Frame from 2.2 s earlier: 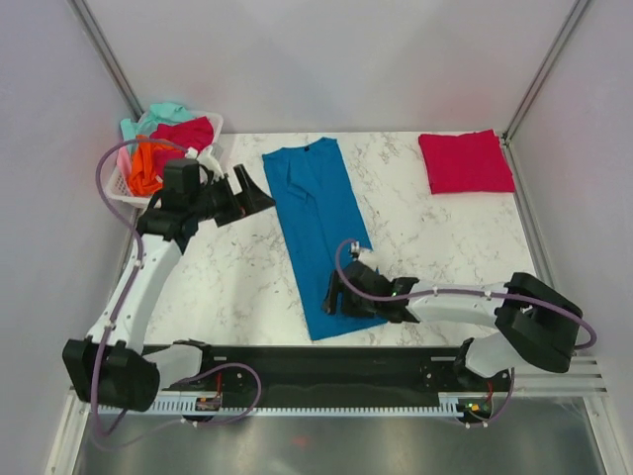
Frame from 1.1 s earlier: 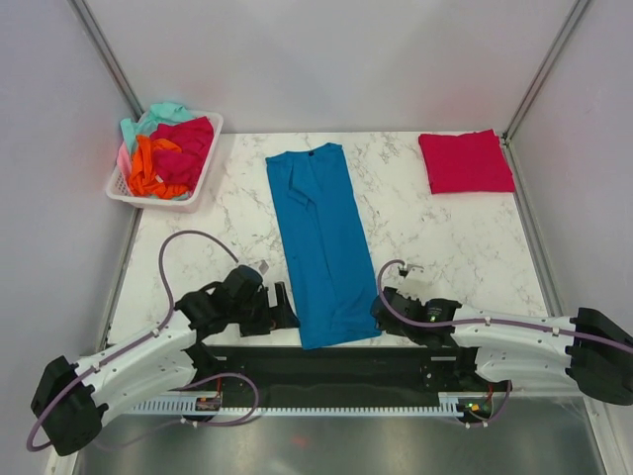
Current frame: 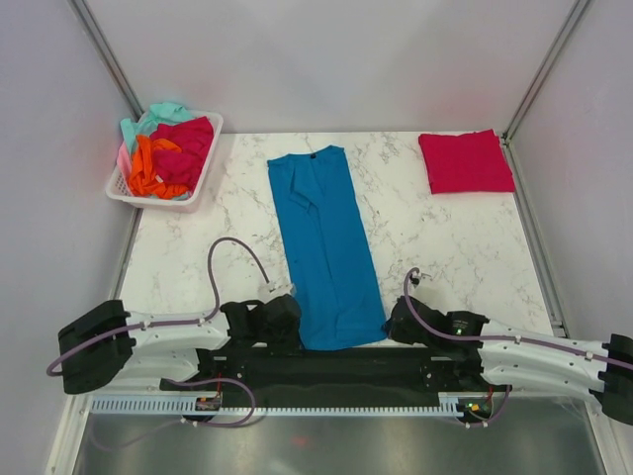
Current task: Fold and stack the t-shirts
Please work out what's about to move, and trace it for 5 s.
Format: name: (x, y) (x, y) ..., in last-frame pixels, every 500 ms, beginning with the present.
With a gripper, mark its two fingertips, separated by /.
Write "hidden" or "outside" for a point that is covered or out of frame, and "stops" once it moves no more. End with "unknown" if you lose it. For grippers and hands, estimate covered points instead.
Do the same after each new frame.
blue t-shirt: (324, 248) (324, 239) (322, 224) (321, 216) (321, 215) (322, 212) (322, 211) (321, 211) (322, 213) (325, 229) (327, 249)
robot's left gripper: (304, 349)/(304, 349) (303, 341)/(303, 341) (298, 279)/(298, 279) (291, 245)/(291, 245) (287, 231)/(287, 231) (268, 232)/(292, 221) (275, 253)/(302, 244) (283, 271)/(308, 263) (295, 273)/(310, 266) (304, 276)/(304, 276) (299, 294)/(299, 294)
robot's right gripper: (384, 328)/(384, 328) (386, 327)/(386, 327) (380, 257)/(380, 257) (374, 219)/(374, 219) (364, 208)/(364, 208) (354, 195)/(377, 197) (372, 241)/(396, 247) (374, 254)/(377, 256) (373, 260)/(373, 260) (379, 278)/(379, 278) (388, 288)/(388, 288)

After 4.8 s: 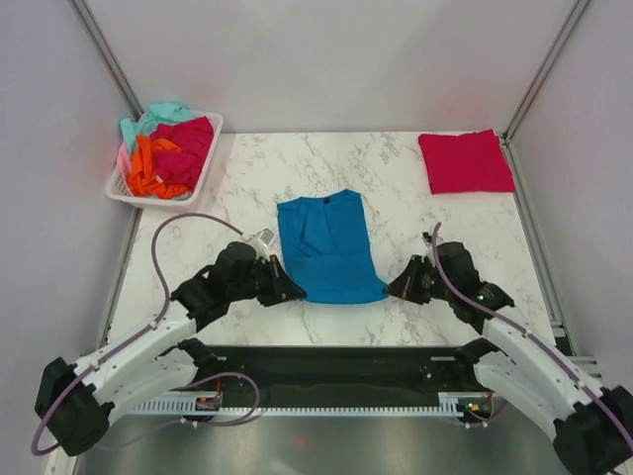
blue t-shirt: (328, 248) (325, 249) (321, 246) (318, 242) (315, 239) (314, 240) (310, 243) (382, 200) (436, 158) (445, 146) (459, 144)
robot's left gripper: (304, 293)/(304, 293) (295, 277)/(295, 277) (277, 246)/(277, 246) (272, 218)/(280, 213) (260, 206)/(283, 190) (241, 246)/(268, 236) (242, 269)/(268, 261) (241, 264)/(267, 258) stops
robot's right gripper: (384, 290)/(384, 290) (385, 263)/(385, 263) (366, 227)/(366, 227) (349, 196)/(368, 201) (356, 210)/(380, 219) (337, 211)/(353, 218) (338, 223)/(338, 223) (409, 169)/(409, 169) (443, 120)/(443, 120) (456, 111)/(456, 111) (472, 110)/(472, 110)

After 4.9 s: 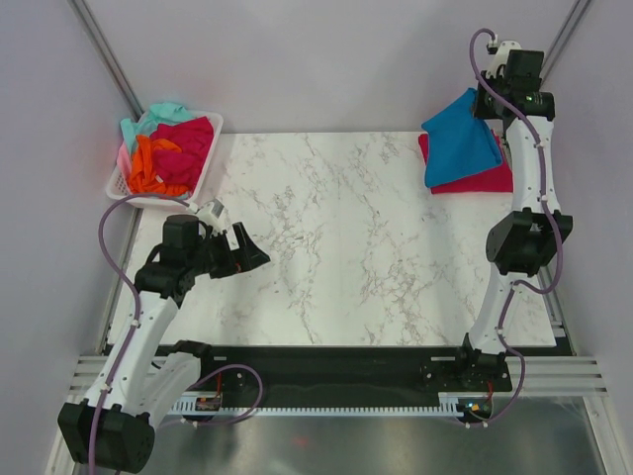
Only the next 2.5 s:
blue t-shirt: (460, 142) (456, 152) (465, 157) stops
robot's right gripper: (473, 109)/(473, 109) (468, 120)/(468, 120) (478, 131)/(500, 131) (496, 113)/(527, 121) (471, 84)/(502, 98) (363, 262)/(391, 265)

